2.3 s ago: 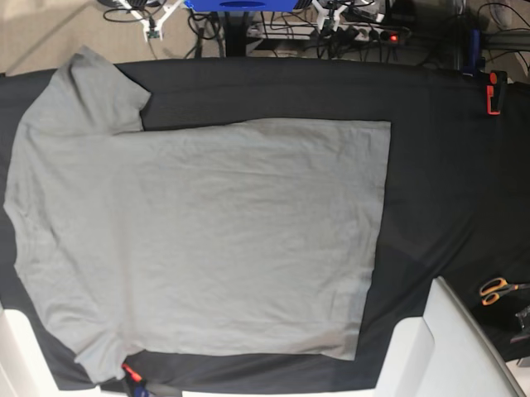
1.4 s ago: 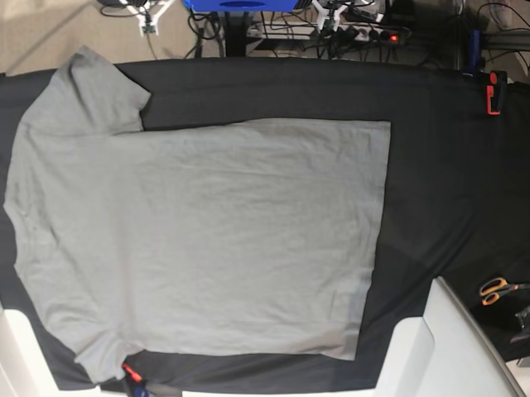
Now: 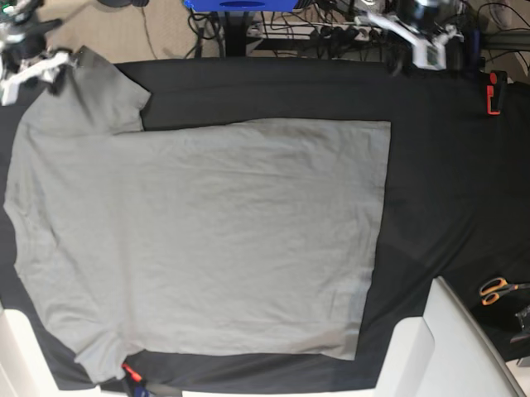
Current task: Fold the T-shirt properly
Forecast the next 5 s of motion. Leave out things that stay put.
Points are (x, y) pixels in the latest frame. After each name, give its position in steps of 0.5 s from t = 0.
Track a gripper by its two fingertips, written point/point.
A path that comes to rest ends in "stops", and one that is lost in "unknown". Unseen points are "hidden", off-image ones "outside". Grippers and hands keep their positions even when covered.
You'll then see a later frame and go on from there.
grey T-shirt: (189, 229) (189, 229) (189, 229) (189, 229) (189, 229) (189, 229) (189, 229) (186, 238) (183, 249) (182, 258) (184, 266)
robot's left gripper: (395, 68)/(391, 67) (422, 98)/(421, 98) (420, 97)/(419, 97) (420, 99)/(419, 99) (433, 96)/(409, 103) (390, 122)/(365, 129) (370, 135)/(360, 138) (345, 141)/(344, 142) (344, 196)/(343, 197) (349, 213)/(348, 213) (351, 228)/(350, 228)
robot's right gripper: (51, 89)/(35, 83) (26, 111)/(7, 94) (44, 126)/(24, 111) (71, 113)/(48, 100) (68, 99)/(67, 99) (68, 99)/(67, 98) (68, 99)/(67, 98) (56, 106)/(55, 106) (29, 161)/(29, 161) (42, 209)/(41, 209) (50, 237)/(49, 237)

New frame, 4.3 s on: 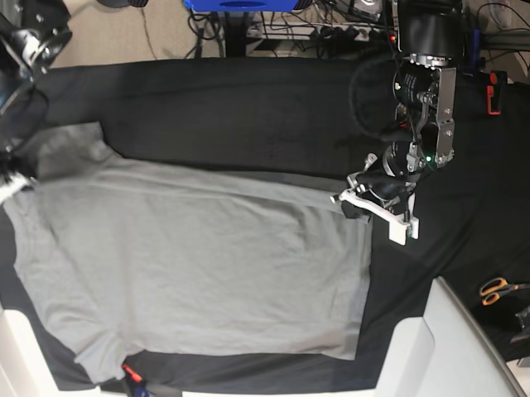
grey T-shirt: (181, 256) (183, 263) (186, 270) (187, 274) (187, 276) stops
robot's left gripper: (348, 212)/(347, 212) (350, 216)/(349, 216) (353, 226)/(352, 226) (342, 245)/(341, 246) (344, 244)/(343, 244) (352, 259)/(351, 259) (376, 261)/(346, 276) (393, 210)/(350, 222) (376, 185)/(334, 194) (364, 196)/(328, 215) (374, 203)/(342, 228)
robot's right gripper: (29, 185)/(28, 185) (48, 229)/(47, 228) (51, 248)/(51, 248) (36, 252)/(36, 252) (36, 252)/(35, 252) (31, 260)/(31, 259) (37, 267)/(22, 254) outside (18, 198)/(19, 180) (31, 201)/(31, 200) (34, 198)/(34, 197)

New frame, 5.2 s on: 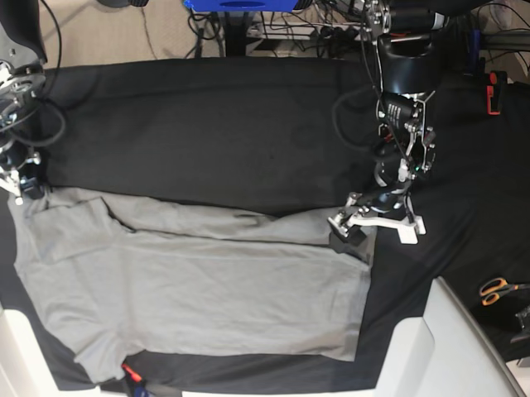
grey T-shirt: (187, 279) (187, 279) (188, 259) (195, 217) (201, 187) (204, 179) stops
robot's left gripper: (369, 213)/(338, 240) (341, 220)/(340, 220) (351, 203)/(351, 204) (360, 148)/(360, 148) (381, 110)/(381, 110) (383, 98)/(382, 98) (407, 91)/(385, 99) (500, 167)/(462, 181) (487, 166)/(448, 177) stops
robot's right gripper: (34, 196)/(34, 196) (33, 195)/(33, 195) (15, 191)/(14, 191) (11, 151)/(11, 150) (24, 115)/(23, 115) (28, 108)/(27, 108) (19, 99)/(8, 78) outside (38, 237)/(19, 224) (38, 220)/(32, 218) (38, 217)/(37, 217)

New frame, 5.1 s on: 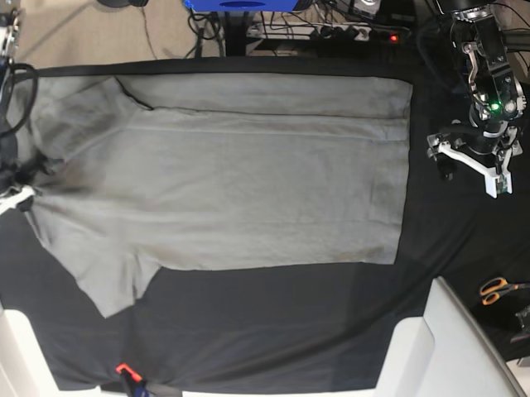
grey T-shirt: (205, 175) (208, 174) (212, 170) (214, 168) (214, 168) (214, 168) (214, 168) (214, 168) (214, 168) (214, 167) (214, 163)
robot's left gripper: (485, 166)/(445, 177) (485, 167)/(445, 177) (485, 167)/(445, 177) (484, 169)/(445, 179) (485, 167)/(446, 177) (485, 168)/(445, 179) (454, 199)/(416, 211) (416, 210)/(381, 225) (404, 204)/(386, 213) (397, 205)/(396, 205) (404, 176)/(403, 176)
robot's right gripper: (30, 213)/(29, 213) (34, 196)/(33, 196) (43, 150)/(42, 150) (50, 224)/(23, 218) (72, 243)/(51, 231) (88, 247)/(73, 241) (82, 242)/(81, 241) (82, 242)/(81, 242) (81, 242)/(81, 242) (81, 239)/(81, 238) (82, 238)/(82, 238)

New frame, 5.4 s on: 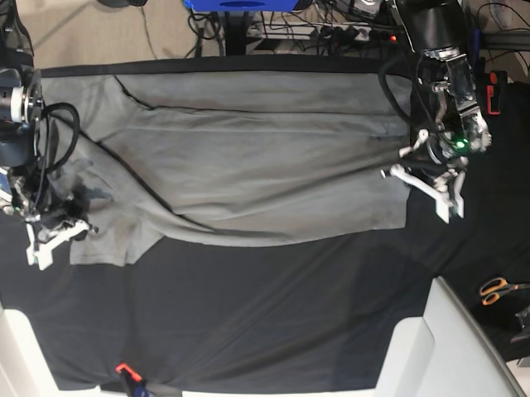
grey T-shirt: (214, 160) (214, 160) (214, 160) (214, 160) (215, 164) (217, 168) (216, 170) (212, 175) stops
robot's left gripper: (410, 178)/(407, 179) (442, 216)/(411, 231) (419, 216)/(392, 233) (401, 223)/(392, 227) (398, 227)/(397, 228) (410, 255)/(409, 256) (416, 271)/(414, 271) (403, 270)/(402, 271) (403, 271)/(402, 271) (408, 274)/(407, 275) (406, 266)/(404, 266)
robot's right gripper: (82, 238)/(82, 238) (82, 238)/(82, 238) (82, 238)/(82, 238) (82, 240)/(82, 240) (84, 243)/(83, 242) (79, 278)/(79, 278) (88, 302)/(87, 302) (66, 296)/(66, 296) (52, 306)/(52, 306) (79, 297)/(79, 297) (95, 296)/(75, 296)

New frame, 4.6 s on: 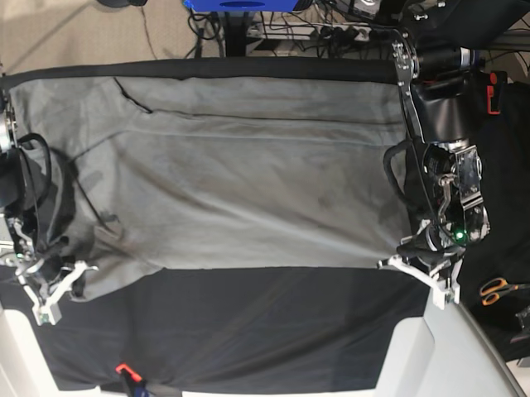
grey T-shirt: (211, 175) (211, 175) (211, 174) (210, 174) (210, 174) (210, 174) (209, 174) (209, 174) (207, 171) (204, 165) (198, 155)
robot's left gripper: (409, 274)/(408, 274) (406, 266)/(404, 266) (407, 259)/(405, 260) (406, 260)/(404, 260) (406, 261)/(405, 262) (405, 261)/(404, 262) (405, 261)/(404, 262) (405, 262)/(404, 262) (408, 254)/(407, 254) (407, 229)/(406, 229) (413, 197)/(411, 197)
robot's right gripper: (79, 297)/(79, 297) (100, 291)/(69, 292) (64, 271)/(33, 260) (62, 259)/(35, 250) (68, 260)/(42, 250) (66, 249)/(46, 242) (56, 259)/(54, 258) (55, 282)/(53, 282) (60, 257)/(58, 257) (58, 236)/(56, 236) (52, 226)/(50, 225)

